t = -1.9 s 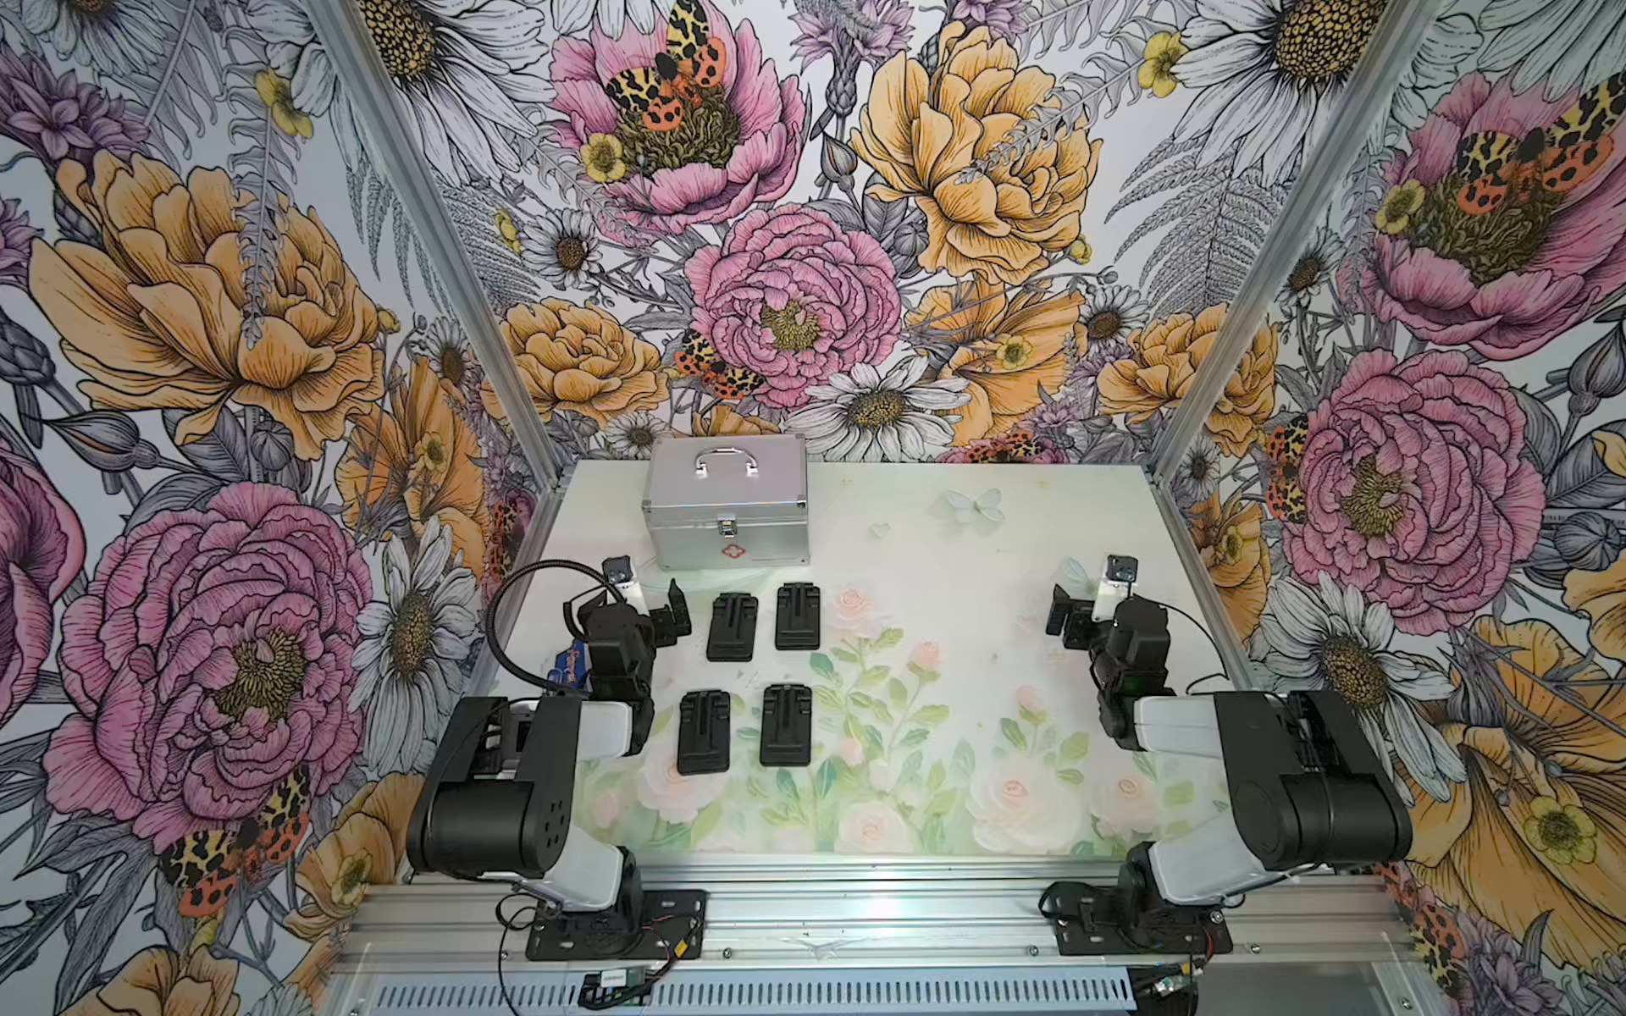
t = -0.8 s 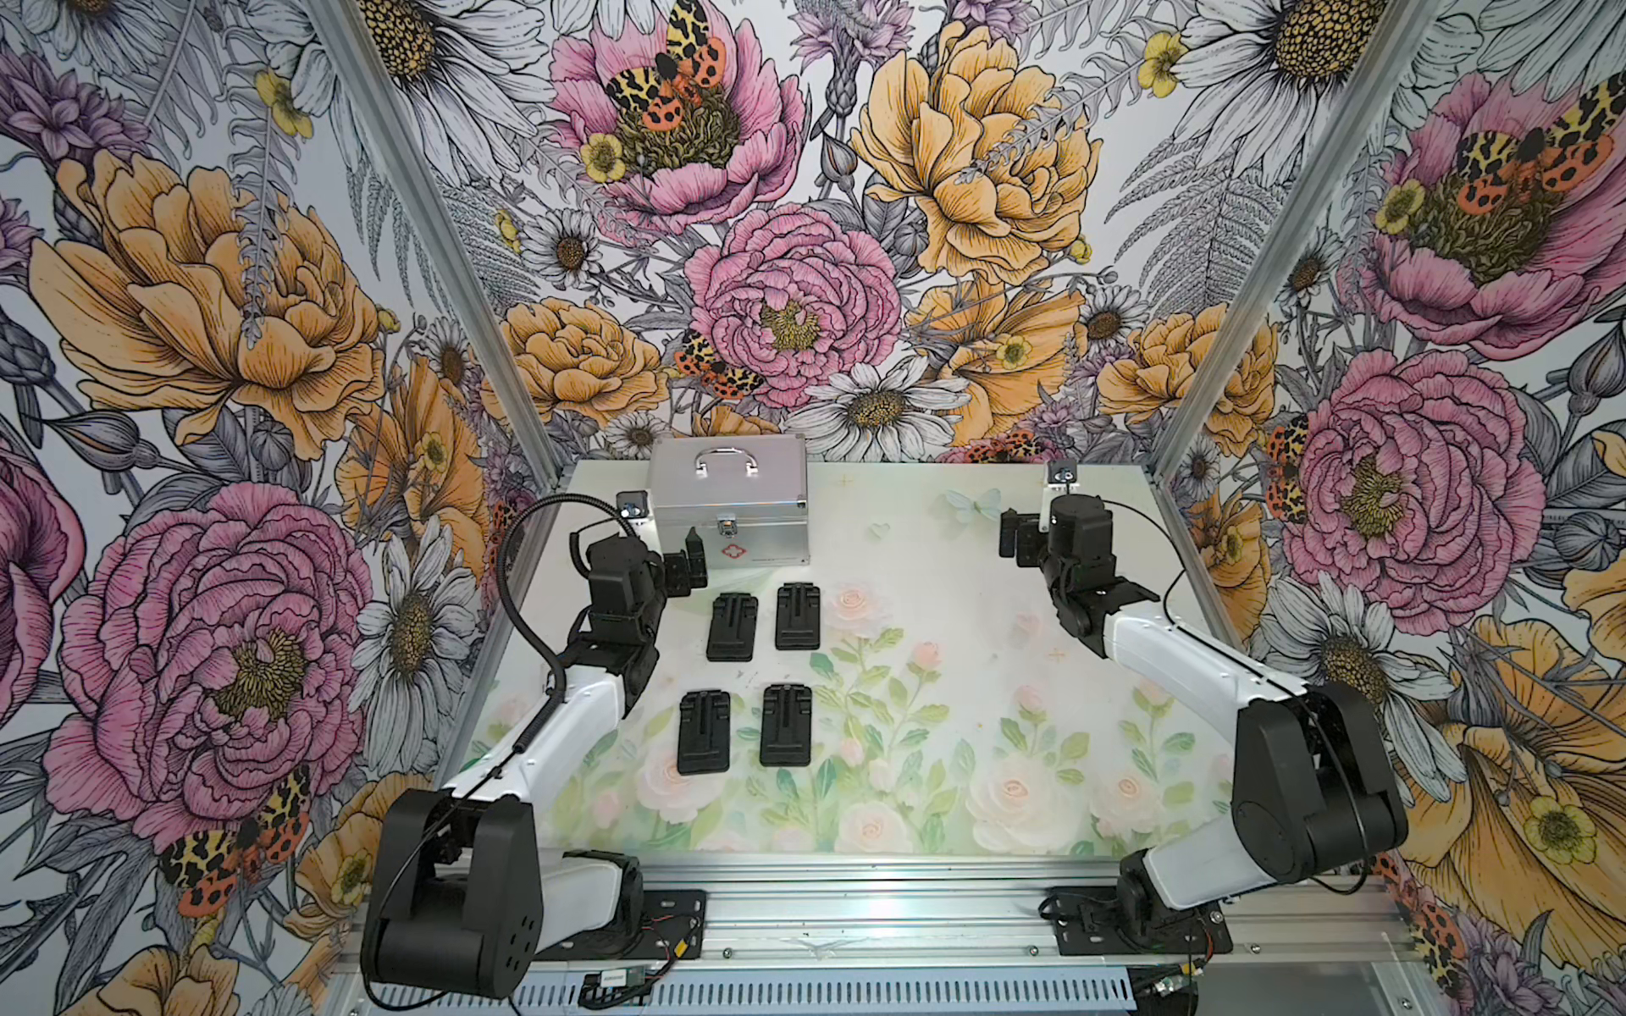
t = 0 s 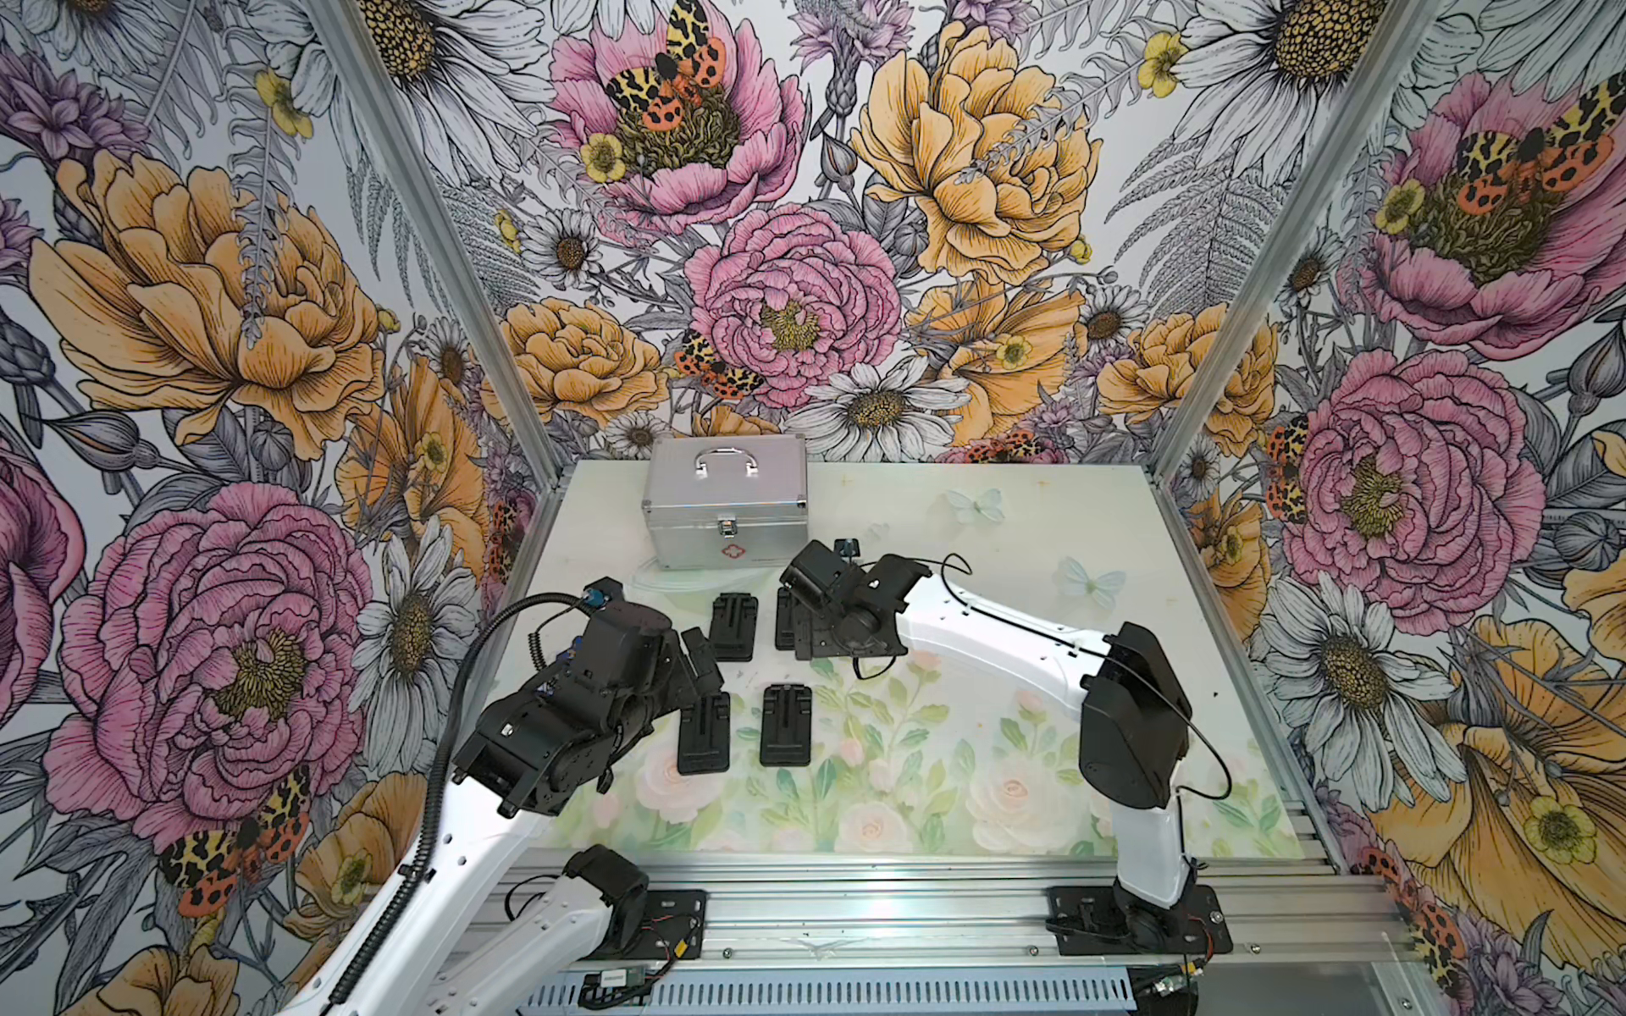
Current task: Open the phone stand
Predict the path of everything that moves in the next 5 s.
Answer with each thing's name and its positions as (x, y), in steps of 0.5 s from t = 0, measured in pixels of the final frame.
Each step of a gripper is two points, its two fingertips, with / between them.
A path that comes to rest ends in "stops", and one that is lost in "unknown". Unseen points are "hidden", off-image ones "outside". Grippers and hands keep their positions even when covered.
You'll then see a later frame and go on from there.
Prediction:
black folding phone stand: (785, 724) (785, 724) (785, 724) (787, 724) (790, 724) (813, 689) (891, 606) (966, 579) (948, 577) (932, 562) (914, 556)
robot's left gripper: (641, 677)/(712, 646) (597, 738)/(669, 698) (588, 749)/(661, 709) (588, 751)/(661, 712) (588, 752)/(661, 713) (593, 726)/(669, 690) (675, 645)/(749, 621) (802, 593)/(864, 579) (838, 622)/(868, 584) (868, 604)/(879, 565) (887, 608)/(894, 570)
robot's right gripper: (813, 635)/(879, 633) (770, 704)/(810, 698) (775, 725)/(807, 719) (778, 729)/(802, 724) (781, 729)/(797, 726) (806, 699)/(823, 697) (876, 602)/(893, 602) (980, 582)/(995, 587) (947, 582)/(956, 591) (937, 573)/(940, 583) (916, 558)/(917, 568)

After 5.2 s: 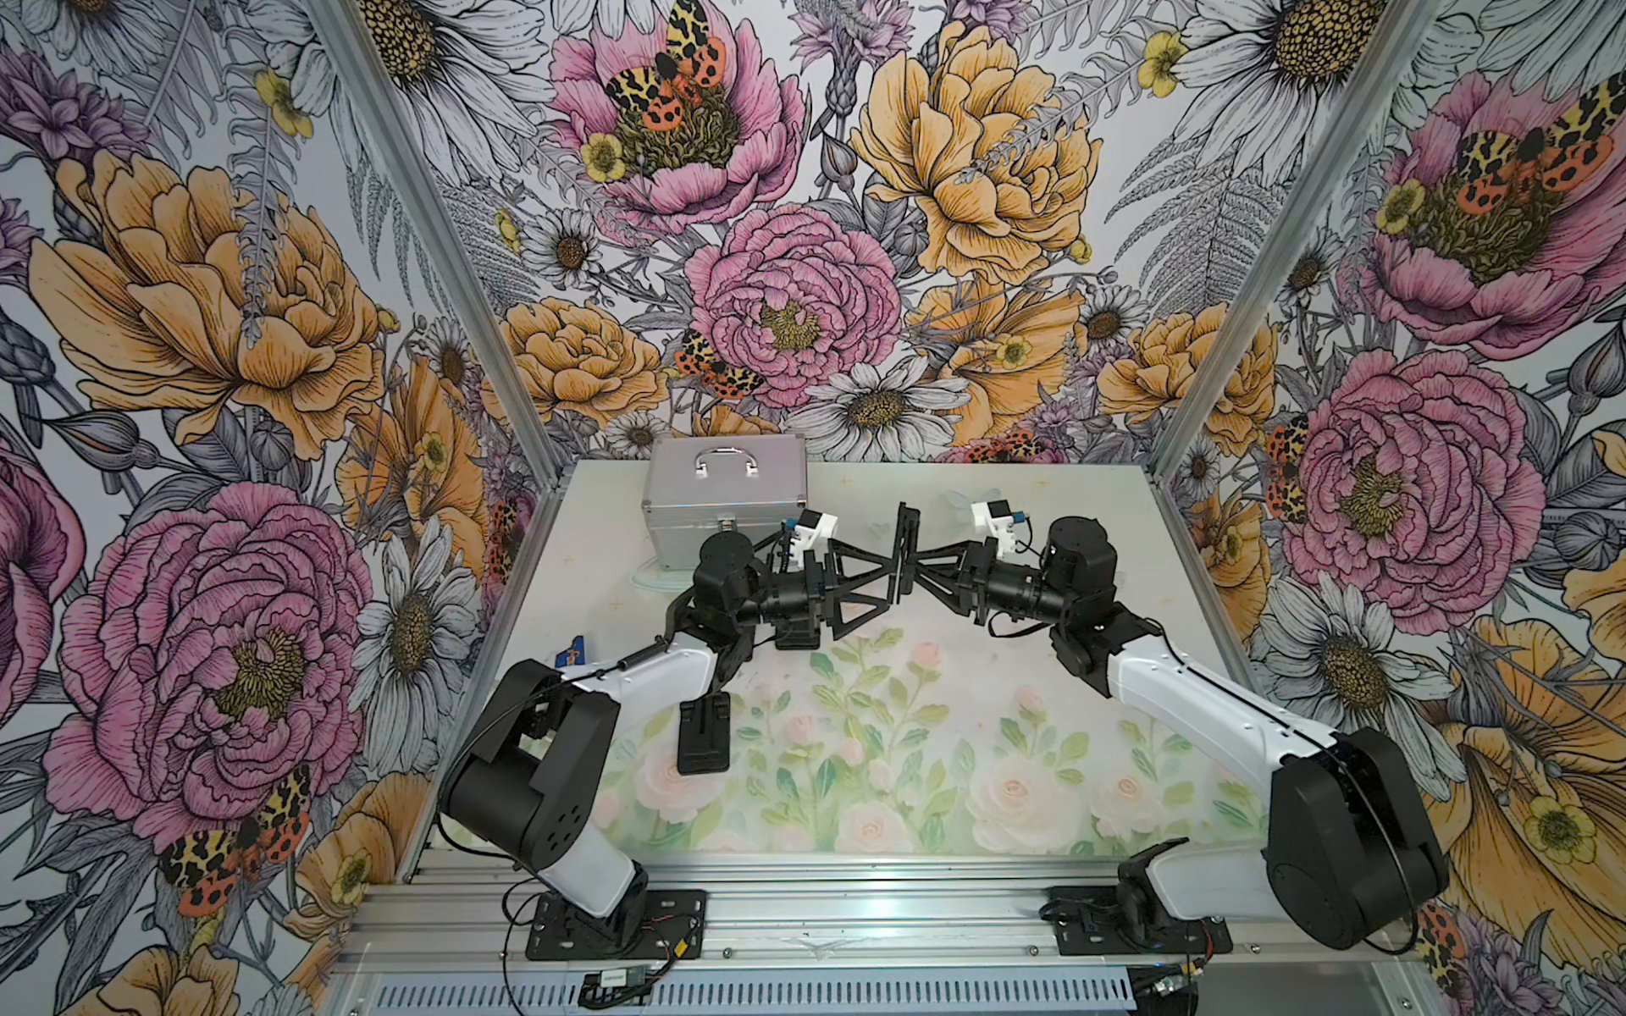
black folding phone stand: (905, 554) (898, 558) (893, 561) (888, 564) (883, 565) (878, 567) (873, 570) (866, 581) (868, 597) stops
robot's left gripper: (888, 605)/(894, 567) (889, 602)/(893, 566) (888, 601)/(892, 570) (882, 602)/(885, 572) (862, 597)/(863, 566) (848, 597)/(848, 566) (840, 596)/(841, 565) (837, 611)/(841, 579) (834, 628)/(844, 597) stops
robot's right gripper: (908, 559)/(909, 570) (901, 564)/(902, 574) (895, 568)/(896, 578) (893, 570)/(895, 580) (895, 572)/(897, 582) (900, 578)/(902, 588) (907, 554)/(911, 581) (906, 517)/(928, 530) (886, 574)/(916, 574) (868, 599)/(894, 596) (874, 596)/(877, 596)

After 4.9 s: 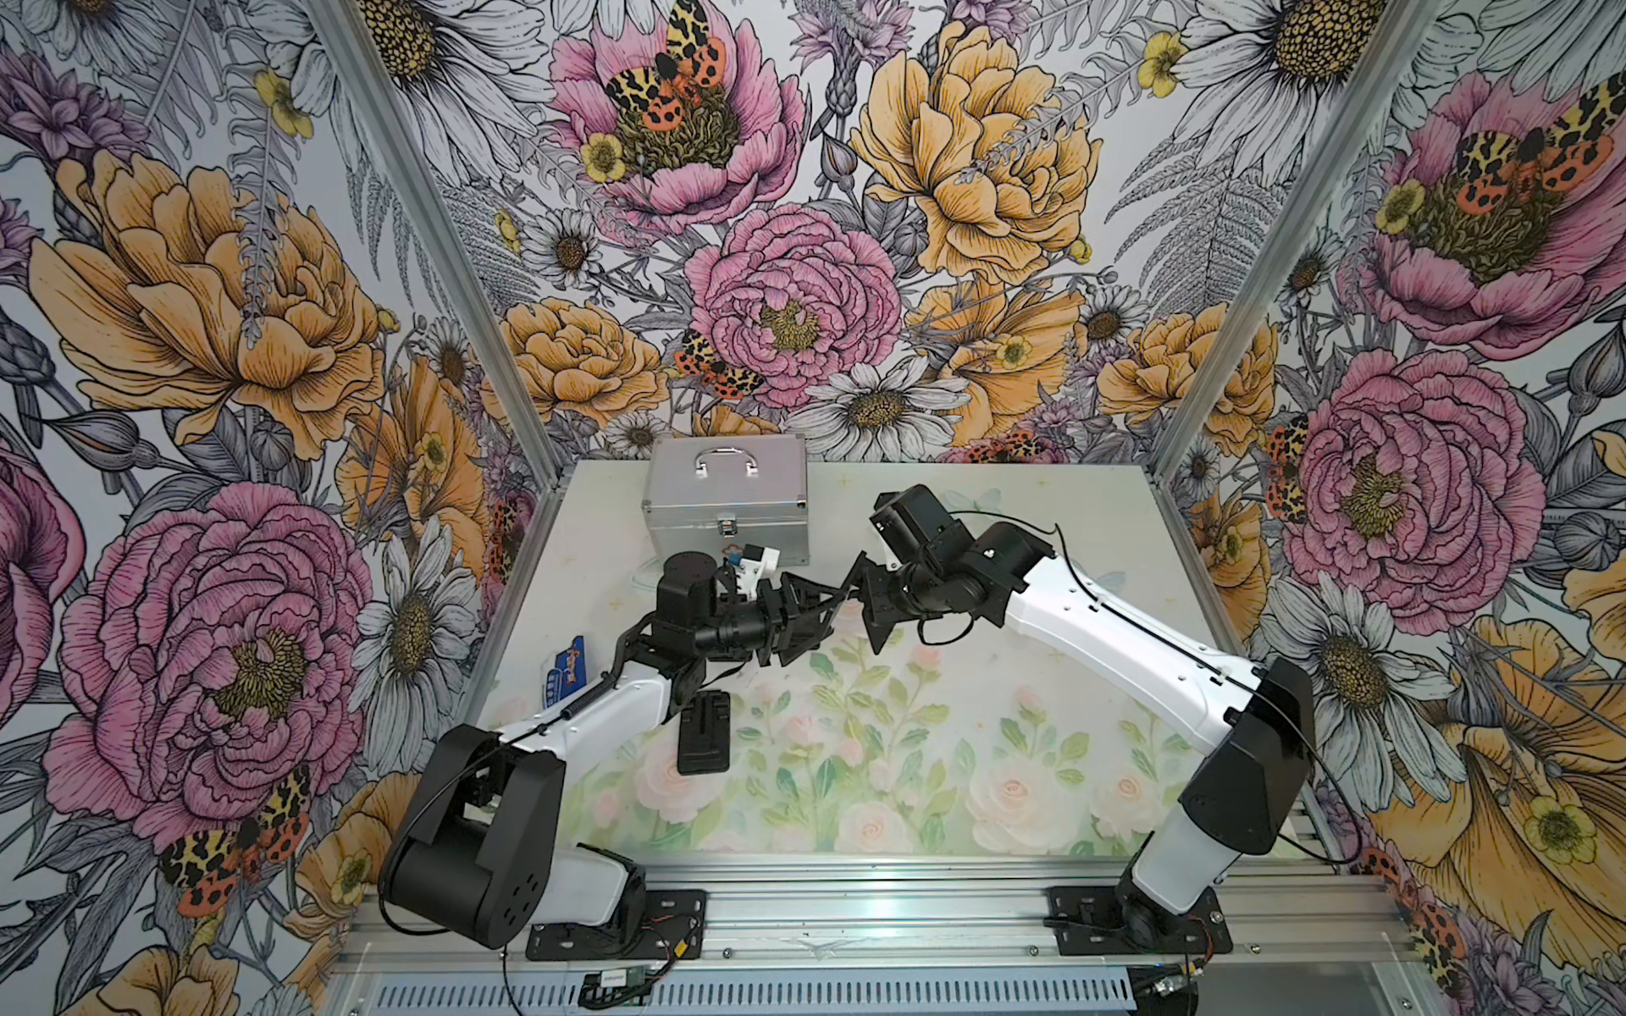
black folding phone stand: (866, 599) (859, 592) (855, 591) (835, 613) (826, 620) (839, 596) (865, 537) (849, 527) (854, 537) (859, 546) (864, 549)
robot's left gripper: (830, 627)/(842, 596) (817, 615)/(828, 585) (814, 586)/(823, 556) (816, 586)/(826, 554) (814, 587)/(824, 555) (775, 546)/(798, 508) (753, 572)/(801, 542) (734, 592)/(791, 568) stops
robot's right gripper: (875, 597)/(882, 597) (868, 590)/(871, 589) (871, 597)/(874, 596) (836, 622)/(838, 621) (820, 627)/(822, 626) (852, 590)/(854, 590) (868, 516)/(870, 518) (865, 500)/(865, 502) (867, 511)/(867, 513) stops

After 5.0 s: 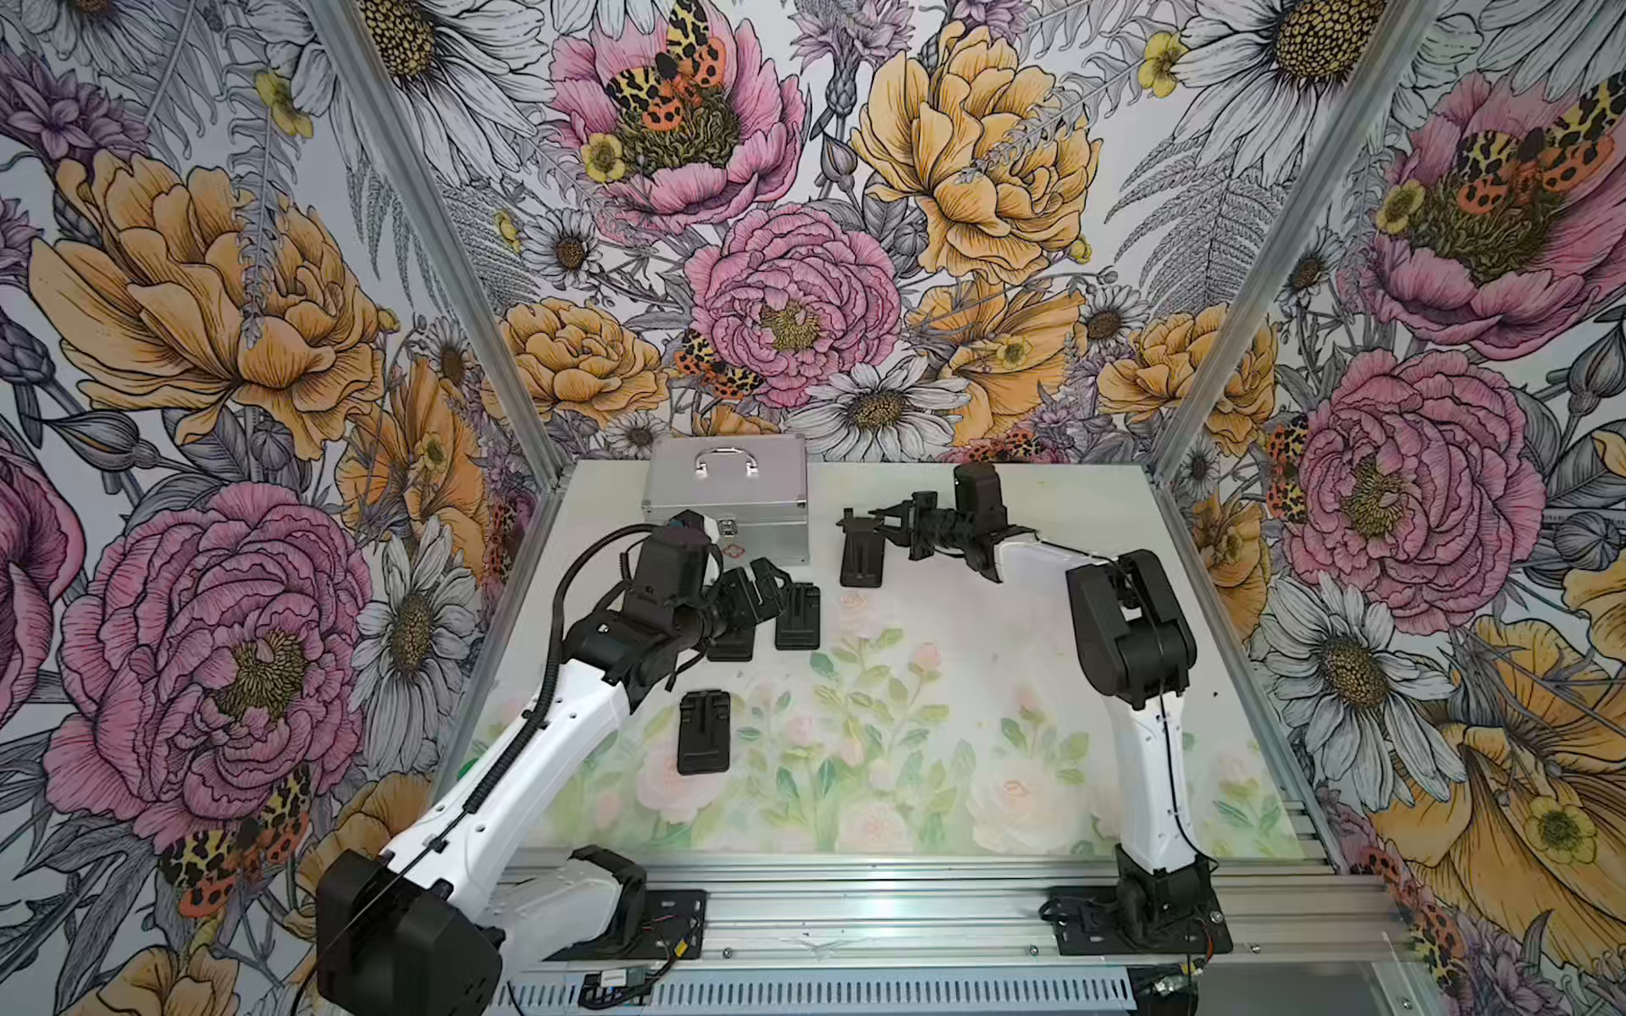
robot's left gripper: (731, 605)/(788, 580) (718, 599)/(774, 573) (717, 605)/(773, 580) (707, 620)/(765, 596) (659, 671)/(722, 646) (637, 696)/(702, 668) stops
robot's right gripper: (871, 512)/(870, 523) (898, 515)/(894, 557) (937, 522)/(932, 581) (884, 590)/(926, 636) (784, 636)/(846, 644) (775, 604)/(802, 603) (795, 609)/(825, 607) (789, 612)/(820, 609) stops

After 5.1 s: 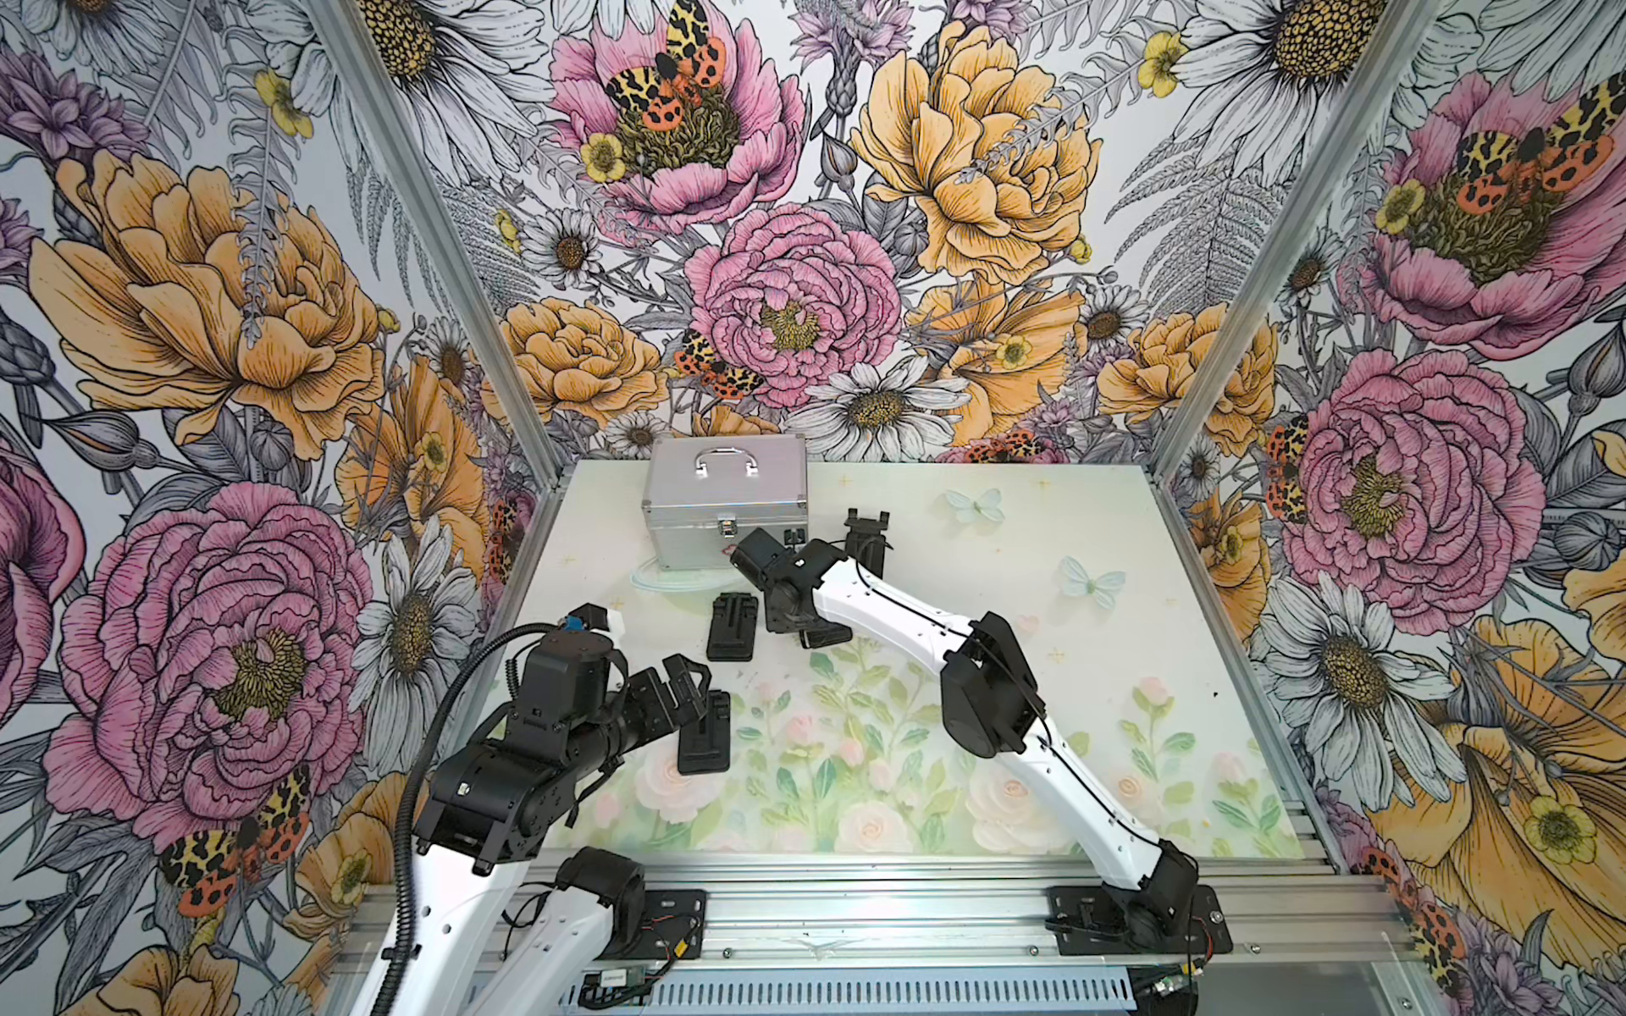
black folding phone stand: (821, 612) (823, 612) (825, 612) (826, 612) (826, 610) (832, 616) (844, 628) (869, 642) (914, 627) (945, 588) (943, 566)
robot's left gripper: (643, 703)/(707, 673) (643, 703)/(708, 673) (647, 703)/(710, 672) (648, 705)/(711, 674) (649, 705)/(712, 674) (649, 705)/(712, 674) (651, 696)/(714, 665) (692, 670)/(749, 641) (782, 633)/(835, 607) (860, 600)/(884, 559) (898, 607)/(905, 564)
robot's right gripper: (793, 613)/(816, 611) (794, 602)/(820, 598) (811, 597)/(839, 593) (810, 610)/(836, 607) (819, 608)/(836, 607) (820, 609)/(836, 607) (838, 632)/(855, 630) (867, 655)/(884, 658) (919, 615)/(931, 627) (950, 581)/(954, 596) (950, 560)/(949, 575)

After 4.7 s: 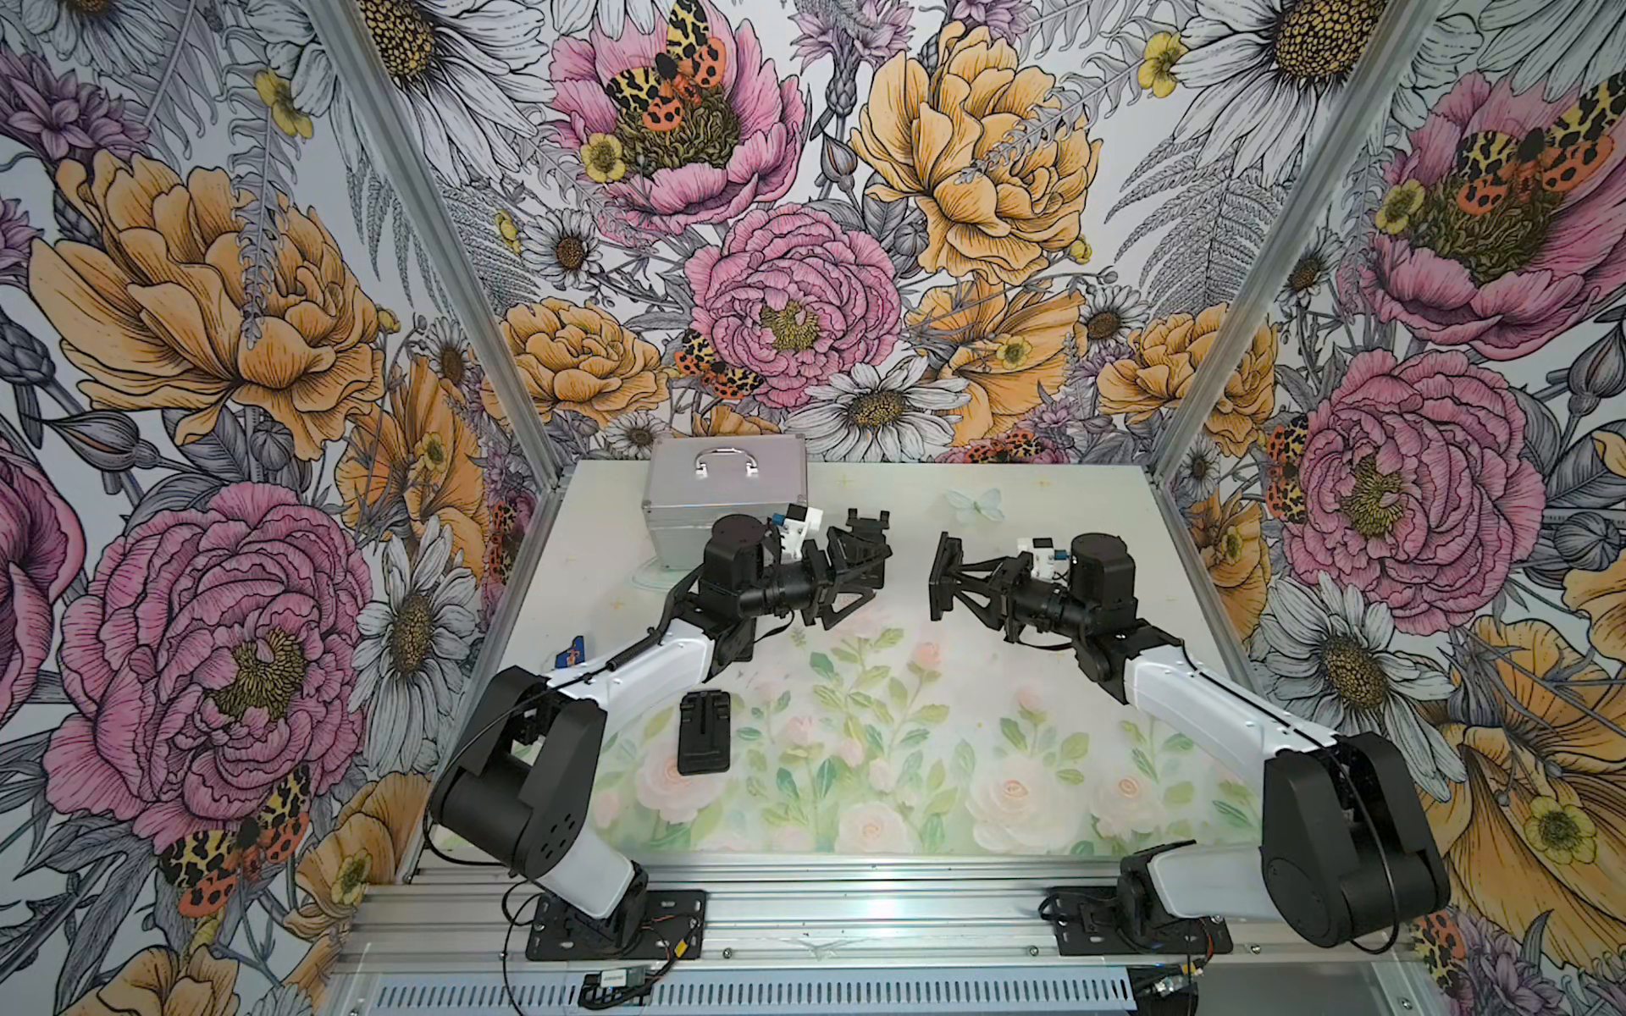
black folding phone stand: (945, 577) (943, 561) (922, 571) (913, 575) (907, 574) (905, 571) (898, 569) (888, 573) (884, 574) (878, 574) (870, 571)
robot's left gripper: (874, 592)/(890, 552) (908, 608)/(911, 565) (908, 613)/(910, 569) (904, 622)/(905, 579) (901, 618)/(901, 578) (885, 614)/(885, 581) (884, 613)/(883, 568) (886, 609)/(885, 565) (884, 606)/(884, 571) (874, 602)/(873, 567) (859, 595)/(857, 560)
robot's right gripper: (949, 570)/(950, 585) (946, 557)/(944, 572) (927, 567)/(926, 581) (922, 565)/(922, 580) (910, 567)/(909, 582) (909, 566)/(909, 580) (904, 563)/(904, 578) (894, 567)/(893, 582) stops

